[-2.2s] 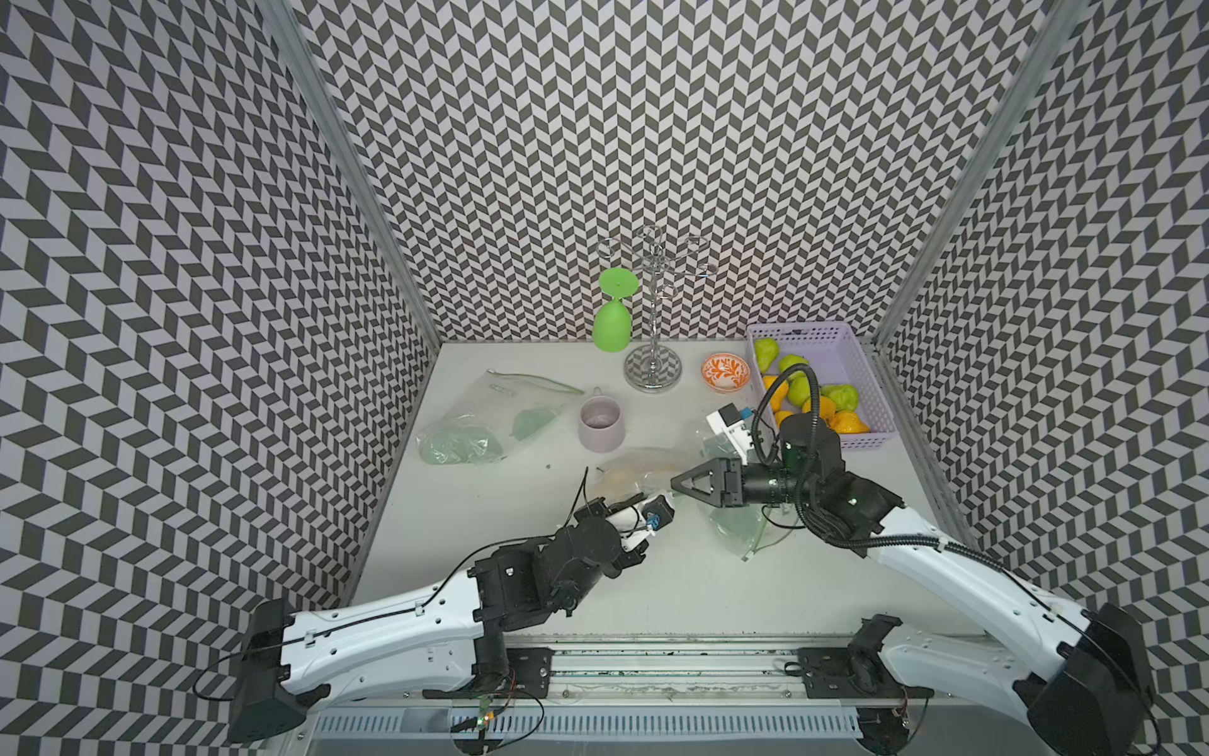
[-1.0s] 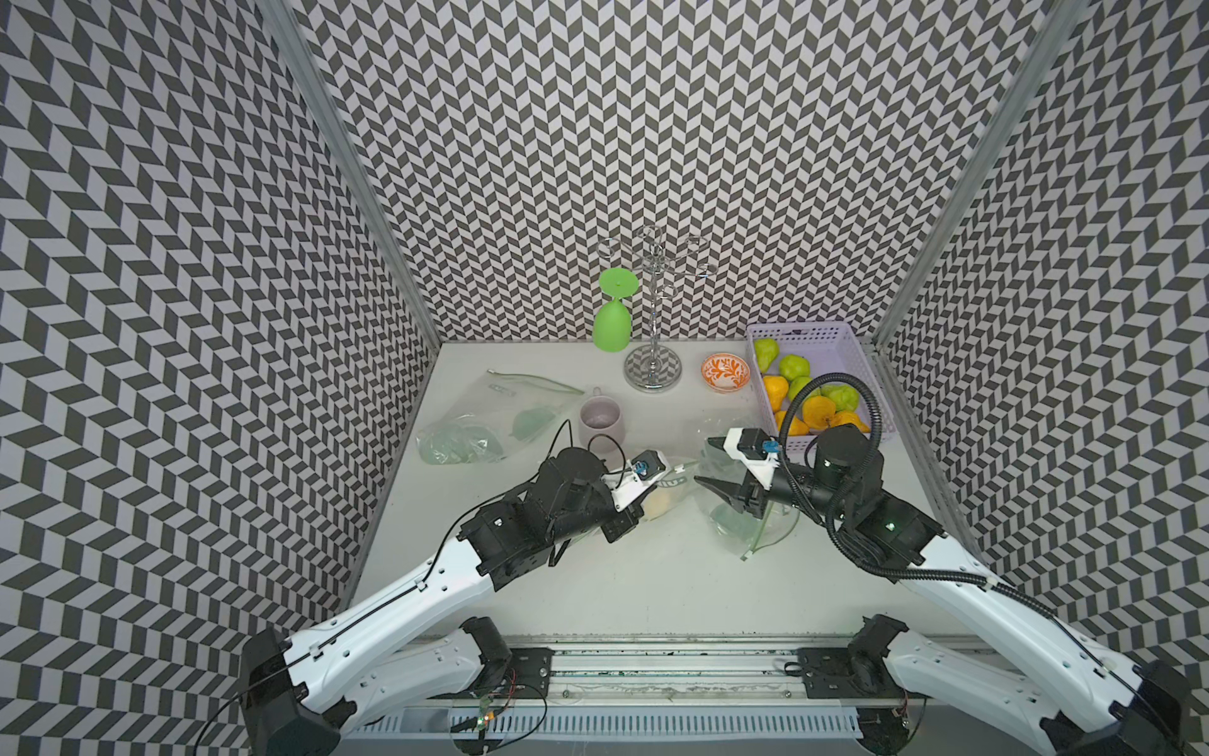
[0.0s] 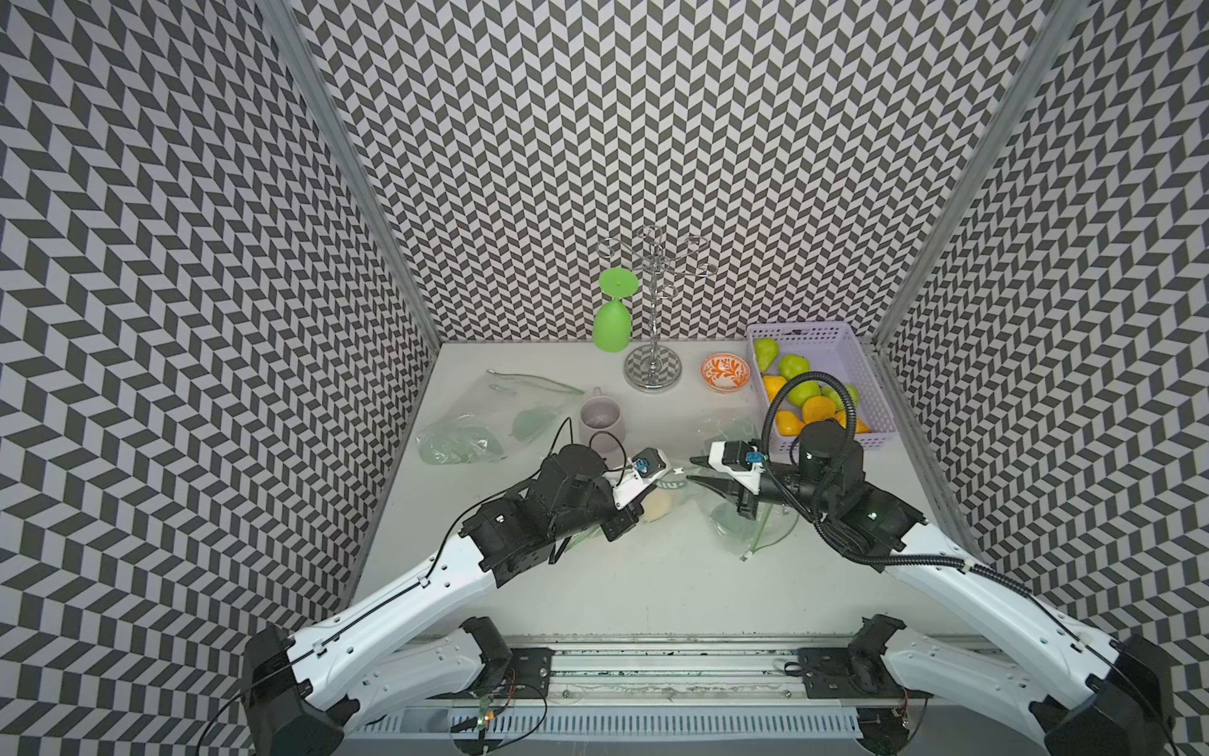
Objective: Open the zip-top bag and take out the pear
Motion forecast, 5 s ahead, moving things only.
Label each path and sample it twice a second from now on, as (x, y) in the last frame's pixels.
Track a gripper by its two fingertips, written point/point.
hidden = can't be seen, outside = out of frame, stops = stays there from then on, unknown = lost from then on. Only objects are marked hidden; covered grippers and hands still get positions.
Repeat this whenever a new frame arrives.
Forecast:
clear zip-top bag with green print: (635, 493) (633, 496) (631, 501) (631, 501) (631, 501) (638, 492) (647, 474) (655, 455) (632, 454) (653, 486) (659, 508)
pale cream pear: (656, 503) hidden hidden hidden hidden (656, 497) (657, 487) (659, 470) (628, 465) (622, 490) (622, 499)
robot's left gripper: (650, 481)/(653, 486) (646, 457)/(667, 493) (670, 451)/(685, 499) (680, 471)/(685, 490) (681, 472)/(683, 479) (677, 470)/(679, 475) (617, 429)/(621, 432) (577, 405)/(581, 407) (614, 353)/(617, 357) (689, 439)/(691, 442) (697, 457)/(698, 461)
robot's right gripper: (687, 478)/(690, 462) (687, 479)/(687, 476) (687, 481)/(687, 478) (688, 480)/(688, 478) (688, 480)/(688, 477) (691, 475)/(691, 472) (722, 419)/(724, 417) (727, 413)/(728, 412) (675, 480)/(675, 479) (710, 529)/(727, 535) (717, 502)/(735, 504)

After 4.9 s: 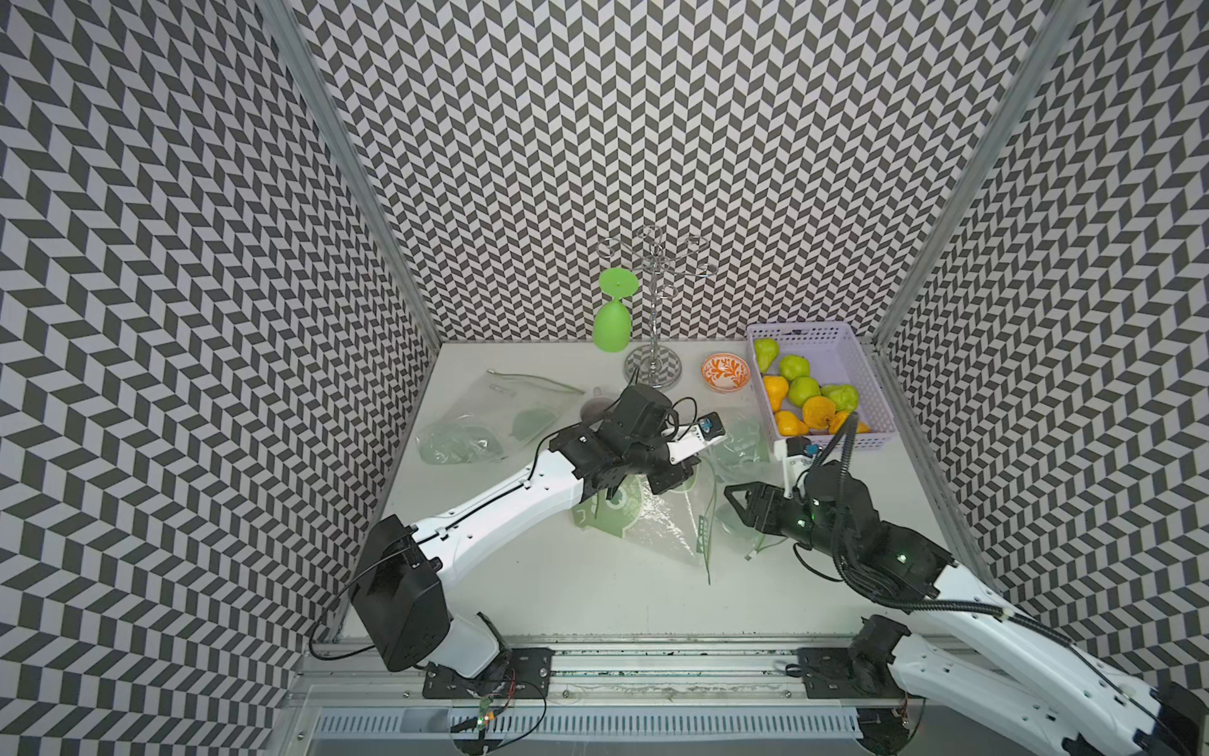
robot's left gripper: (696, 456)/(698, 460) (697, 459)/(699, 463) (698, 460)/(699, 464) (688, 450)/(704, 475) (692, 507)/(711, 526) (685, 490)/(705, 502) (673, 488)/(693, 500) (672, 494)/(693, 506) (675, 500)/(694, 510) (673, 498)/(674, 499) (661, 446)/(662, 446)
robot's right gripper: (726, 491)/(745, 495) (706, 518)/(721, 518) (715, 520)/(718, 521) (710, 520)/(711, 520) (696, 529)/(697, 529) (691, 531)/(692, 531) (691, 532)/(692, 531) (690, 532)/(691, 531) (690, 532)/(691, 531) (690, 530)/(691, 530) (691, 515)/(692, 515)

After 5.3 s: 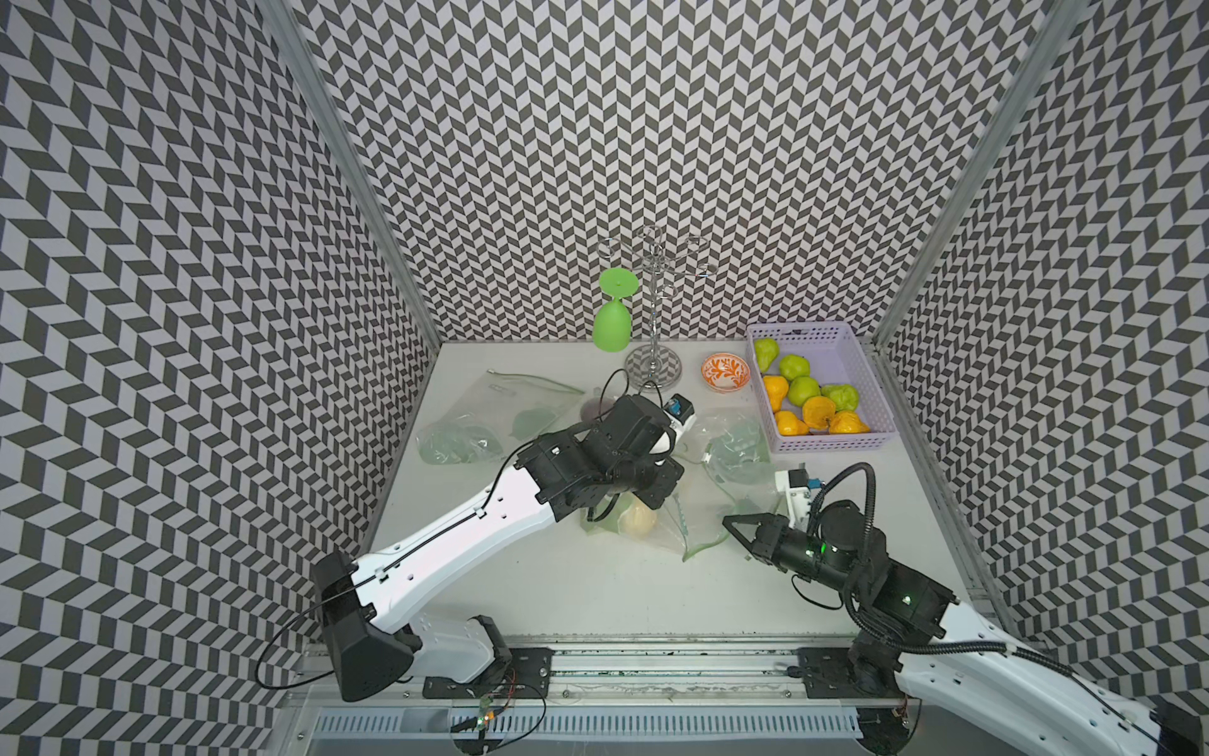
clear zip-top bag with green print: (659, 503) (674, 517) (677, 524) (670, 525) (666, 527) (666, 528) (664, 532) (663, 533) (666, 535) (672, 520) (674, 512)
pale cream pear: hidden hidden hidden hidden hidden hidden (666, 522) (663, 524) (666, 527) (665, 495) (663, 480)
robot's left gripper: (671, 467)/(671, 467) (689, 487)/(690, 487) (693, 493)/(693, 493) (695, 492)/(695, 493) (700, 498)/(701, 498) (726, 506)/(727, 506) (610, 440)/(628, 444) (582, 485)/(609, 481) (600, 505)/(622, 502) (625, 493)/(626, 493) (637, 477)/(637, 477)
robot's right gripper: (724, 520)/(725, 520) (749, 523)/(758, 530) (717, 507)/(718, 507) (691, 540)/(692, 540) (698, 512)/(700, 513) (680, 533)/(683, 534) (683, 540)/(690, 542) (680, 542)/(688, 544) (680, 547)/(688, 547) (682, 547)/(691, 548) (681, 532)/(695, 533)

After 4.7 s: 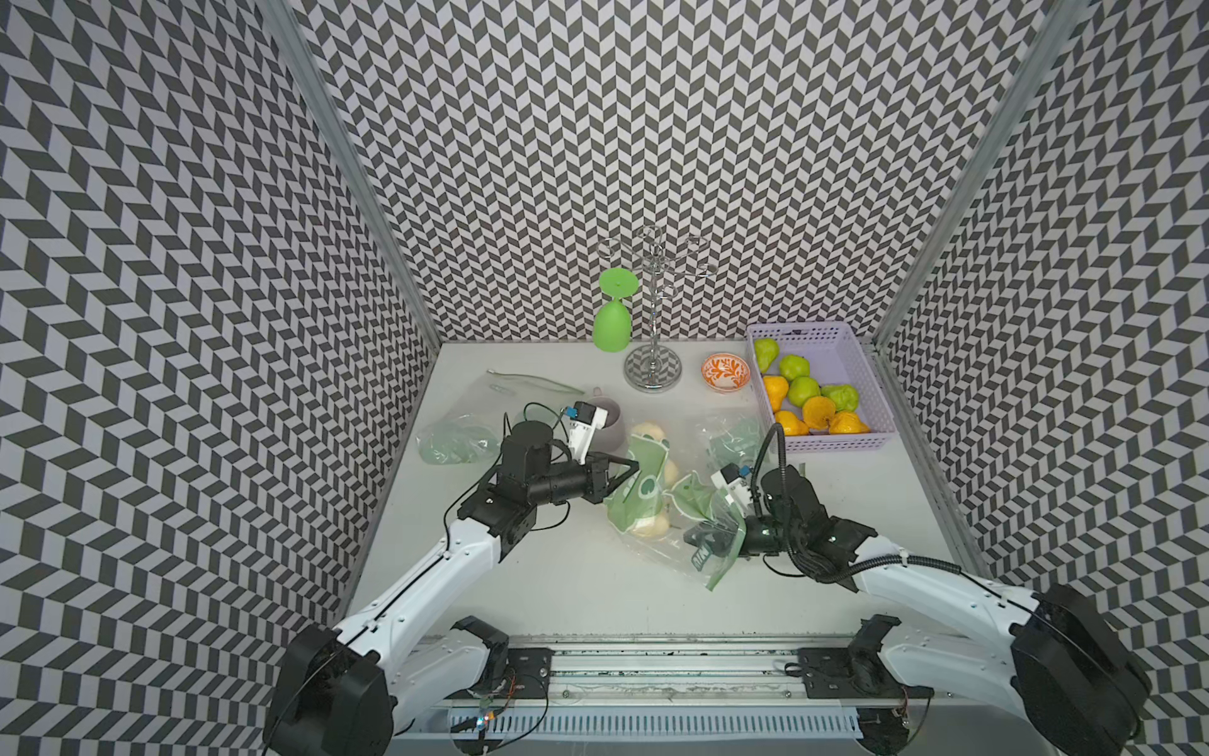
clear zip-top bag with green print: (674, 508) (674, 514) (676, 516) (672, 524) (661, 535) (663, 535) (667, 529) (660, 533) (654, 537) stops
pale cream pear: (663, 472) (663, 486) (667, 493) (667, 508) (659, 520) (661, 522) (667, 514) (681, 534) (696, 553) (702, 566) (700, 569)
robot's left gripper: (637, 466)/(637, 466) (637, 475)/(638, 475) (644, 475)/(644, 475) (619, 494)/(619, 494) (616, 498)/(617, 498) (615, 497)/(616, 497) (616, 485)/(616, 485) (611, 497)/(612, 497) (587, 506)/(588, 506) stops
robot's right gripper: (684, 537)/(696, 539) (678, 538)/(692, 538) (678, 558)/(686, 552) (681, 551)/(698, 549) (687, 540)/(696, 540) (690, 553)/(691, 553) (703, 535)/(704, 535) (717, 532)/(718, 532) (724, 506)/(740, 512) (731, 550)/(746, 556) (723, 584)/(737, 591)

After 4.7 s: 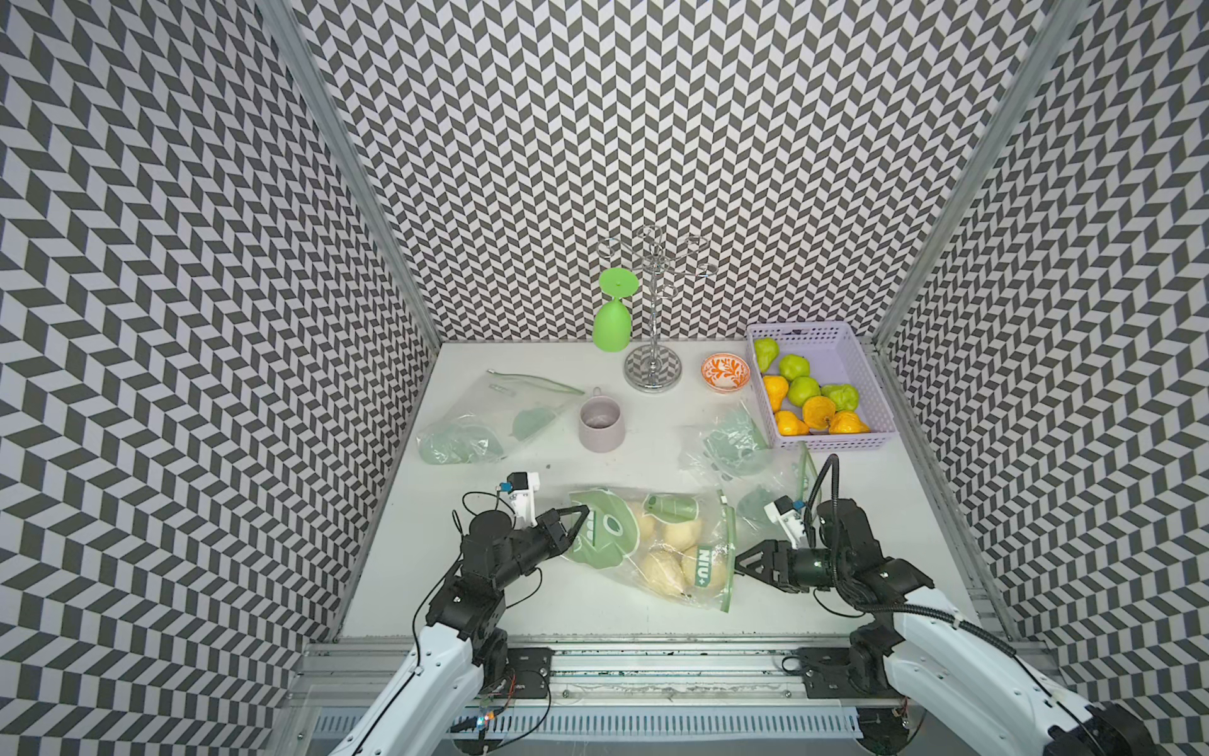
pale cream pear: (703, 569) (699, 569) (692, 566) (678, 564) (665, 562) (668, 554) (702, 519) (761, 449) (814, 385) (831, 356) (826, 362)
robot's right gripper: (732, 564)/(746, 571) (717, 582)/(730, 587) (704, 574)/(718, 578) (685, 576)/(704, 580) (673, 572)/(687, 573) (672, 568)/(684, 568) (713, 538)/(724, 541) (787, 430)/(798, 438) (818, 386)/(827, 398) (831, 348)/(849, 371) (742, 488)/(744, 490)

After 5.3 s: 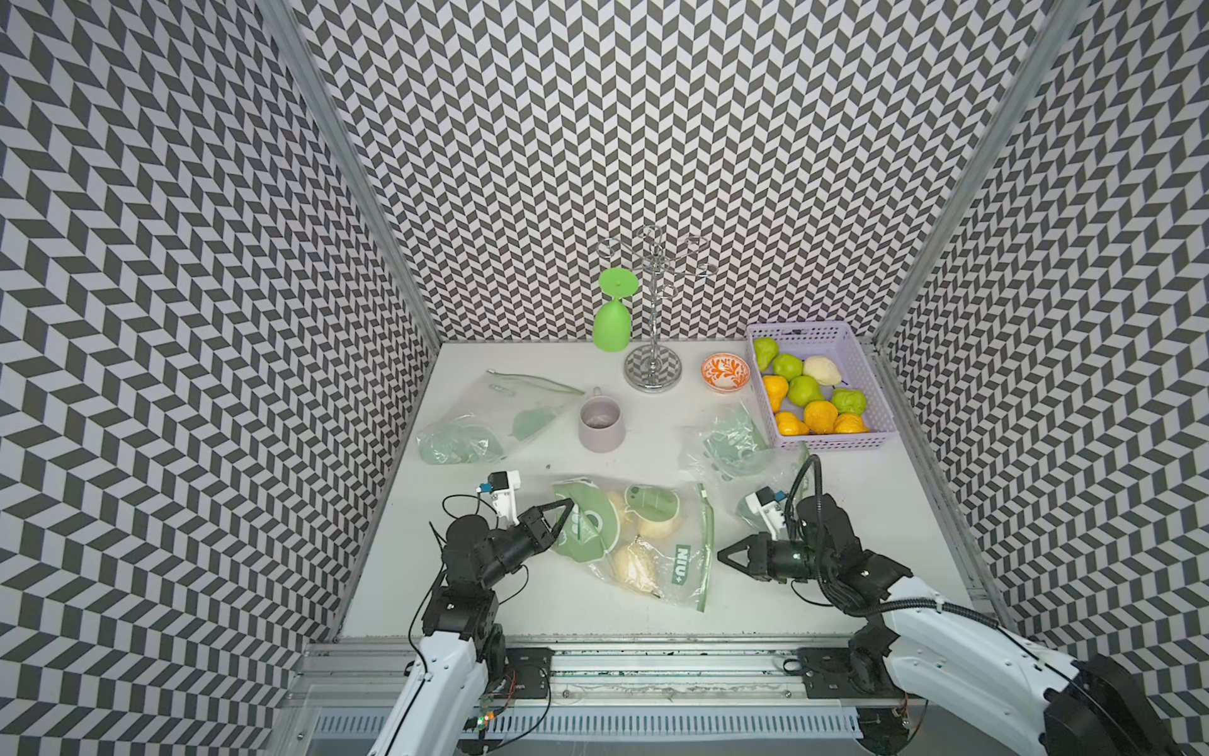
robot's left gripper: (570, 502)/(571, 502) (570, 506)/(570, 506) (541, 483)/(569, 468) (594, 506)/(599, 505) (599, 546)/(605, 545) (607, 561)/(612, 560) (610, 557)/(614, 556) (611, 552)/(615, 552) (605, 536)/(610, 536) (612, 533)/(617, 533) (623, 529)/(627, 530)
robot's right gripper: (719, 555)/(720, 555) (701, 573)/(702, 573) (683, 557)/(686, 557) (678, 563)/(681, 563) (664, 583)/(669, 581) (636, 608)/(650, 599) (622, 595)/(642, 590) (625, 588)/(640, 586) (640, 590)/(649, 587) (642, 592)/(659, 586) (626, 574)/(652, 567)

